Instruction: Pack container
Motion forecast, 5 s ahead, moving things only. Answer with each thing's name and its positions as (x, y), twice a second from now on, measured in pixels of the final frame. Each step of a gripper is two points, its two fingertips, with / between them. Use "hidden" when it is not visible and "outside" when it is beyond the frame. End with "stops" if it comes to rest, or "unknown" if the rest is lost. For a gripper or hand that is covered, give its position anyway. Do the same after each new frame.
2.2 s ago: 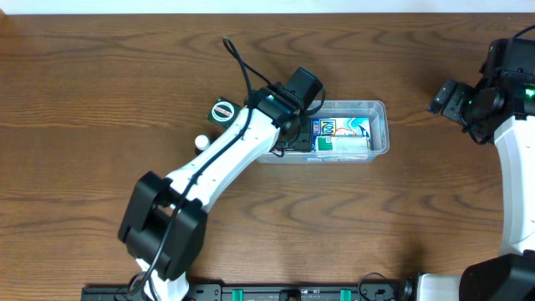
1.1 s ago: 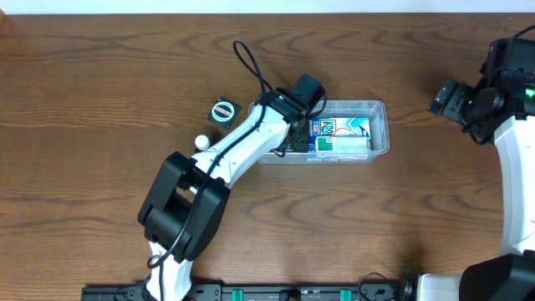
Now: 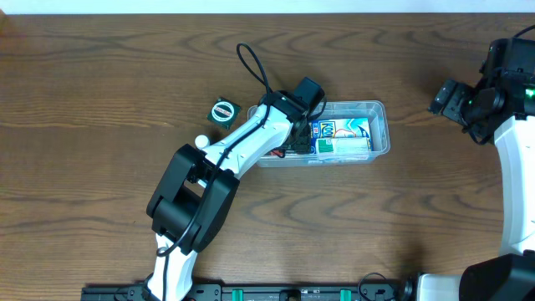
robot's left gripper: (272, 144)/(299, 146) (270, 143)/(297, 144) (265, 126)/(297, 126) (211, 95)/(249, 96) (185, 94)/(221, 102) (199, 112)/(230, 121) (204, 111)/(234, 123) (209, 117)/(231, 126) (209, 120)/(231, 124) (203, 115)/(227, 117) (221, 111)/(247, 111)

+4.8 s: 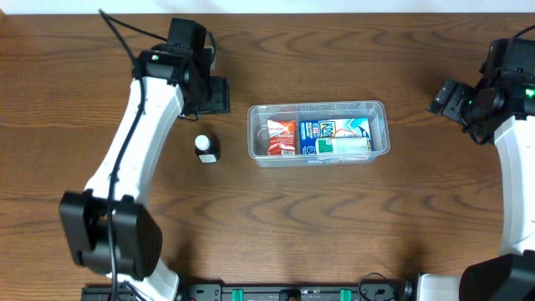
robot's left gripper: (202, 105)/(228, 104) (261, 121)/(287, 124) (284, 141)/(309, 143) (275, 144)/(299, 146) (268, 140)/(294, 142) (267, 140)/(296, 142) (272, 143)/(301, 144) (268, 144)/(306, 146) (260, 126)/(302, 129) (185, 127)/(227, 119) (177, 142)/(218, 138)

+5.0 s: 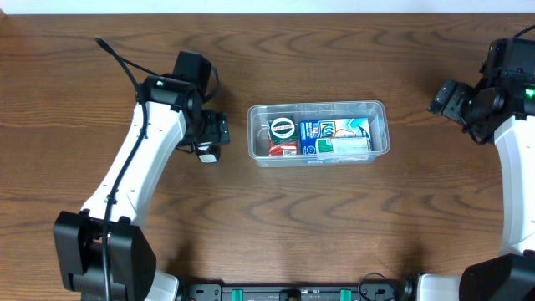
robot's left gripper: (177, 142)/(218, 138) (185, 150)/(219, 146) (191, 146)/(214, 144) (194, 147)/(216, 144) (197, 148)/(212, 147) (198, 147)/(209, 146) (200, 132)/(211, 131) (238, 123)/(248, 129) (248, 127)/(255, 136) (252, 132)/(256, 142) (255, 132)/(257, 142)

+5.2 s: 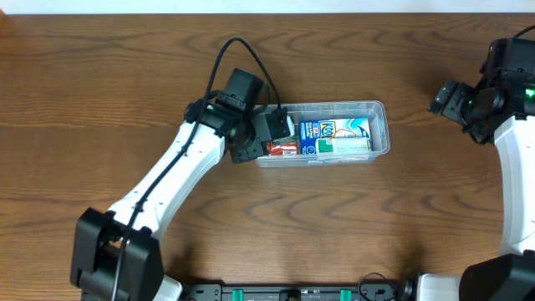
robot's left gripper: (256, 135)/(258, 145) (259, 132)/(261, 142) (259, 128)/(262, 145) (258, 112)/(266, 151) (247, 89)/(265, 133) (192, 132)/(242, 156) (183, 139)/(235, 162) (118, 148)/(177, 154) (112, 156)/(167, 155) (140, 157)/(185, 156) (142, 166)/(185, 162)

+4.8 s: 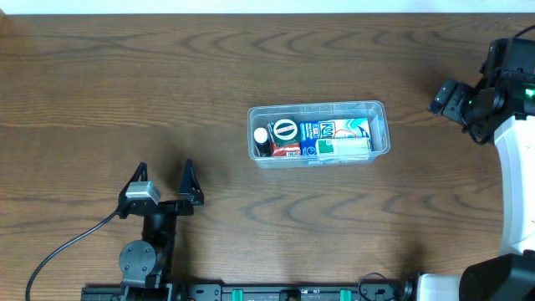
robot's left gripper: (145, 163)/(188, 161) (142, 172)/(184, 165) stops
robot's right gripper: (438, 104)/(480, 126) (438, 104)/(480, 126) (438, 104)/(480, 126) (438, 104)/(480, 126) (438, 104)/(480, 126) (444, 96)/(494, 118) (451, 155)/(504, 175) (408, 152)/(452, 157) (396, 163)/(436, 165) (393, 166)/(435, 169) (392, 168)/(437, 168)

